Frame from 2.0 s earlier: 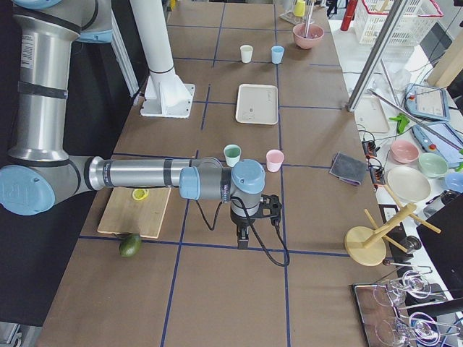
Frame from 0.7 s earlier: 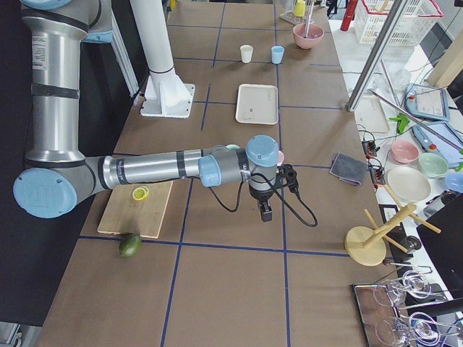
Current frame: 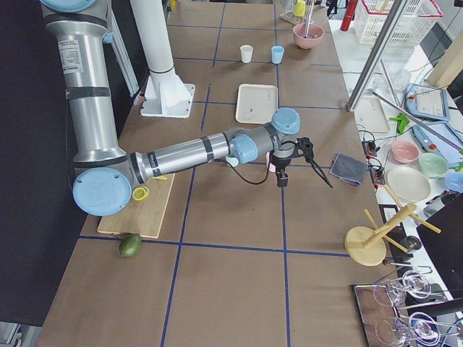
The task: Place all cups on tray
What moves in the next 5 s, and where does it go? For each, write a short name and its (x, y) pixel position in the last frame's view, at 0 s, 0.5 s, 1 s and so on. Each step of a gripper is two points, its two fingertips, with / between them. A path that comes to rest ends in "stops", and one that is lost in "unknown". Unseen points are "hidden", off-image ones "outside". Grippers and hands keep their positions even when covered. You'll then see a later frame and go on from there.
pink cup: (274, 160) (274, 160) (274, 160) (274, 160) (273, 147) (270, 126) (268, 108) stops
robot's left gripper: outside outside outside outside outside outside outside outside/(266, 0) outside/(266, 3) (258, 14)/(258, 21) (250, 29)/(251, 35)
robot's right gripper: (277, 159)/(281, 178) (279, 151)/(282, 169) (273, 157)/(276, 174) (273, 164)/(274, 168) (278, 144)/(278, 145) (270, 116)/(270, 117) (265, 113)/(265, 113) (270, 108)/(266, 118) (278, 117)/(277, 132) (281, 145)/(285, 163) (278, 165)/(284, 184)

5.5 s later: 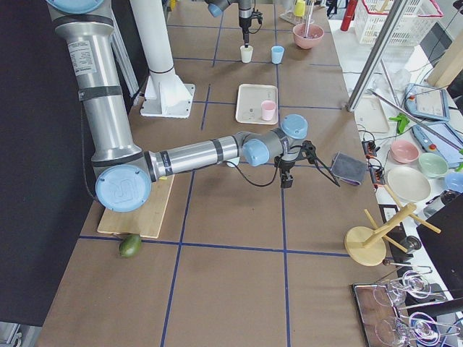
cream cup: (247, 54) (247, 54) (248, 55) (253, 58) (252, 67) (249, 80) (248, 82) stops
robot's left gripper: (245, 38)/(247, 46) (244, 45)/(246, 52) (245, 50)/(245, 51) (249, 52)/(249, 52) (252, 65)/(252, 65) (246, 77)/(246, 77) (243, 79)/(245, 81) (243, 56)/(248, 64) (246, 34)/(247, 42) (247, 31)/(248, 38) (247, 31)/(248, 38)
robot's right gripper: (277, 167)/(283, 186) (277, 167)/(283, 186) (277, 167)/(283, 185) (277, 167)/(283, 185) (277, 167)/(283, 185) (277, 166)/(282, 185) (276, 166)/(282, 185) (276, 163)/(281, 182) (262, 150)/(264, 168) (247, 145)/(246, 161) (235, 151)/(234, 168)

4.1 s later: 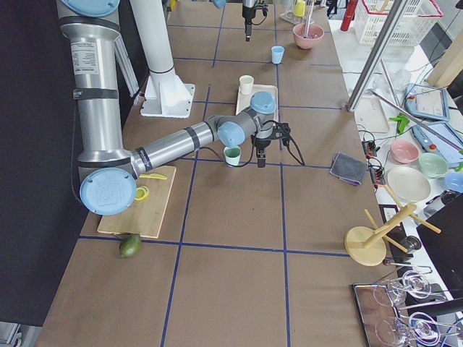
green cup: (232, 155) (232, 155) (232, 155) (232, 155) (232, 155) (235, 145) (237, 135) (240, 126) (243, 117) (244, 111) (244, 111)
robot's right gripper: (260, 149)/(261, 167) (246, 145)/(245, 161) (233, 152)/(233, 168) (228, 154)/(228, 171) (227, 159)/(228, 168) (231, 153)/(231, 154) (238, 133)/(238, 134) (241, 113)/(241, 114) (241, 110)/(240, 110) (243, 111)/(241, 117) (251, 104)/(248, 117)

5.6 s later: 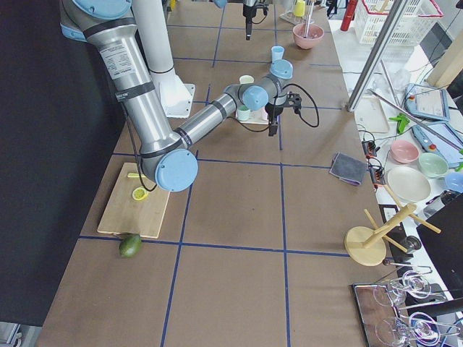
blue cup: (277, 54) (277, 54) (277, 54) (277, 54) (277, 54) (277, 54) (278, 56) (280, 60) (281, 64) (275, 72) (270, 81)
robot's left gripper: (248, 31)/(248, 39) (259, 25)/(257, 32) (271, 22)/(269, 30) (275, 26)/(274, 34) (278, 35)/(279, 43) (275, 43)/(277, 49) (274, 50)/(275, 53) (279, 52)/(279, 52) (276, 63)/(276, 63) (268, 76)/(268, 76) (264, 81)/(264, 81)
robot's right gripper: (269, 121)/(271, 136) (273, 153)/(280, 171) (253, 193)/(262, 214) (249, 198)/(257, 219) stops

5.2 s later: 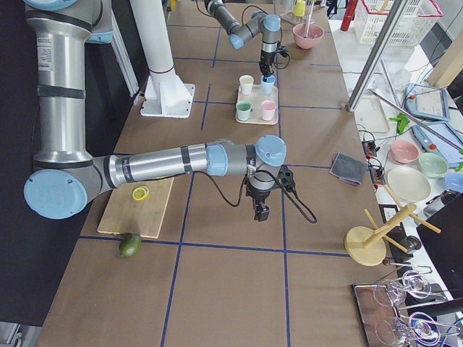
robot's left gripper: (264, 81)/(265, 81) (265, 70)/(269, 75) (266, 37)/(269, 45) (269, 6)/(267, 12) outside outside outside outside outside outside outside
robot's right gripper: (249, 196)/(257, 218) (249, 196)/(257, 218) (246, 204)/(252, 227) (243, 209)/(247, 233) (243, 209)/(247, 233) (243, 209)/(247, 234) (244, 208)/(247, 232) (243, 208)/(247, 232) (241, 210)/(244, 235) stops

